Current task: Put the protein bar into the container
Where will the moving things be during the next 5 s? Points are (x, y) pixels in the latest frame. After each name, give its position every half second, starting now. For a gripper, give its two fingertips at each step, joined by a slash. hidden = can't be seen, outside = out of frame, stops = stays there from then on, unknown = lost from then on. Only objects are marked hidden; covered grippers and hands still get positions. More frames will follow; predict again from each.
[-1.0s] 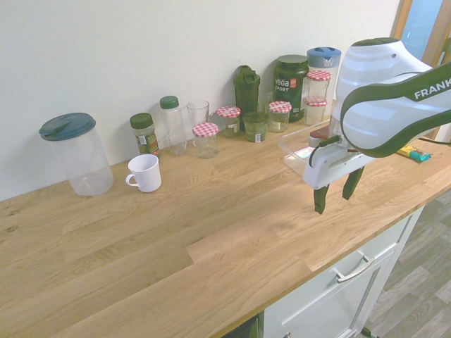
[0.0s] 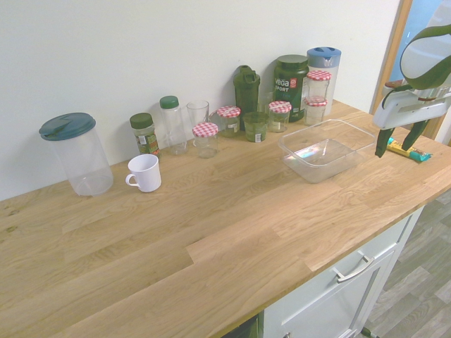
yellow and teal protein bar: (407, 150) (407, 150) (407, 150) (407, 150) (407, 150) (407, 150) (402, 149) (401, 126) (375, 104) (339, 120) (337, 135)
robot gripper: (378, 156)/(405, 150) (384, 153)/(408, 147) (388, 152)/(411, 146) (390, 153)/(412, 147) (390, 155)/(413, 148) (393, 154)/(412, 147) (393, 152)/(405, 147) (393, 129)/(405, 123) (366, 108)/(378, 101) (331, 124)/(343, 116) (330, 139)/(342, 131)

